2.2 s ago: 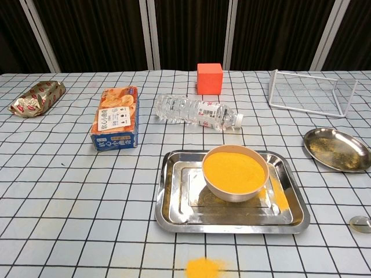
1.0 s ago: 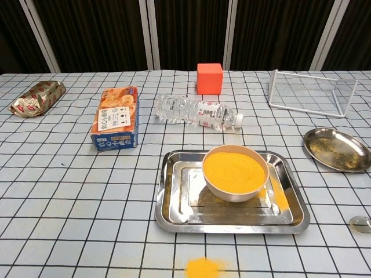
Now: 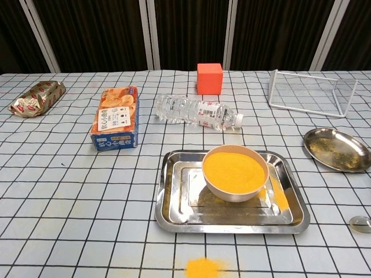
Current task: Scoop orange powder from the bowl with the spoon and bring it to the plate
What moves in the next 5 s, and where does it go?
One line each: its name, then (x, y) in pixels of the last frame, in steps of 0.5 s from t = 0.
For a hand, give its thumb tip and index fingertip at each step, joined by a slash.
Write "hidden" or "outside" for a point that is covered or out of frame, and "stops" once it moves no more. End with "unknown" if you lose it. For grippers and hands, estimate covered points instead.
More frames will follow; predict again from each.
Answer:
clear plastic spoon: (364, 225) (364, 225) (364, 225) (363, 224) (363, 215) (357, 190) (342, 158) (282, 158) (269, 155) (268, 159) (276, 164)
right robot hand: outside outside outside outside outside outside (355, 164)/(354, 155) (297, 163)/(296, 153) (284, 159)/(283, 151) (285, 163)/(284, 154) (296, 167)/(295, 160)

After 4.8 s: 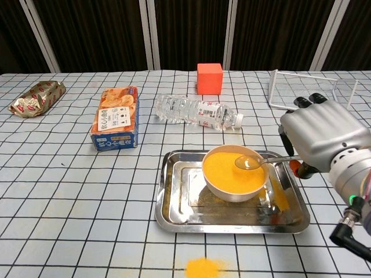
clear plastic spoon: (273, 160) (278, 168) (273, 171) (267, 168) (262, 168) stops
right robot hand: (292, 163)/(292, 155) (298, 172)/(297, 165) (293, 175)/(291, 168) (287, 171)/(285, 164) (282, 172)/(280, 164) (285, 173)/(281, 160) (287, 169)/(278, 150) (283, 166)/(275, 151) (285, 164)/(279, 149) (286, 167)/(281, 153) (285, 172)/(281, 158)

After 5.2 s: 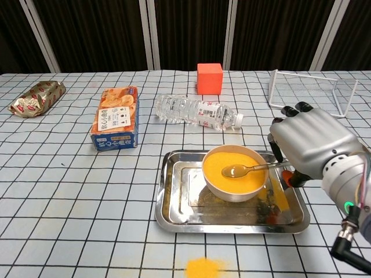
clear plastic spoon: (261, 167) (261, 167) (260, 166) (259, 166) (259, 156) (261, 140) (260, 141) (251, 147) (258, 146) (271, 145) (270, 156)
right robot hand: (285, 174)/(281, 160) (283, 174)/(279, 161) (283, 171)/(280, 161) (282, 168)/(279, 161) (282, 158)/(279, 151) (284, 143)/(282, 137) (283, 143)/(280, 136) (272, 147)/(268, 140) (276, 145)/(272, 137) (288, 144)/(283, 137) (284, 156)/(278, 149)

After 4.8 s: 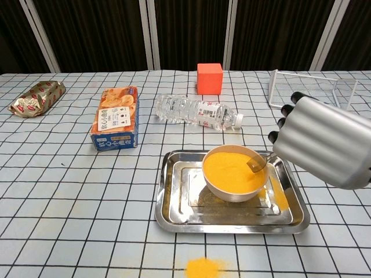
clear plastic spoon: (275, 153) (264, 160) (271, 142) (272, 152) (264, 158) (259, 153) (258, 158) (271, 152) (268, 155) (264, 161) (270, 156)
right robot hand: (292, 152)/(286, 145) (272, 162)/(265, 155) (286, 142)/(280, 135) (287, 152)/(281, 145) (278, 157)/(272, 150) (273, 152)/(267, 145) (271, 159)/(265, 152) (288, 152)/(282, 145) (283, 154)/(277, 148) (278, 161)/(272, 154) (285, 155)/(279, 148)

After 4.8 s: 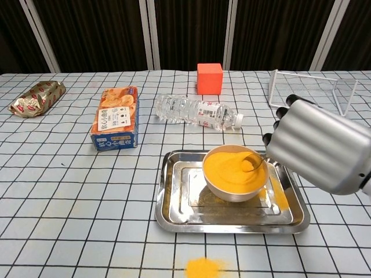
clear plastic spoon: (271, 155) (269, 157) (270, 157) (267, 154) (260, 152) (261, 149) (268, 138) (318, 113) (357, 122) hidden hidden
right robot hand: (286, 154)/(280, 147) (283, 156)/(277, 149) (284, 156)/(278, 149) (280, 154)/(274, 147) (273, 153)/(265, 147) (273, 149)/(265, 144) (284, 138)/(278, 131) outside outside outside outside

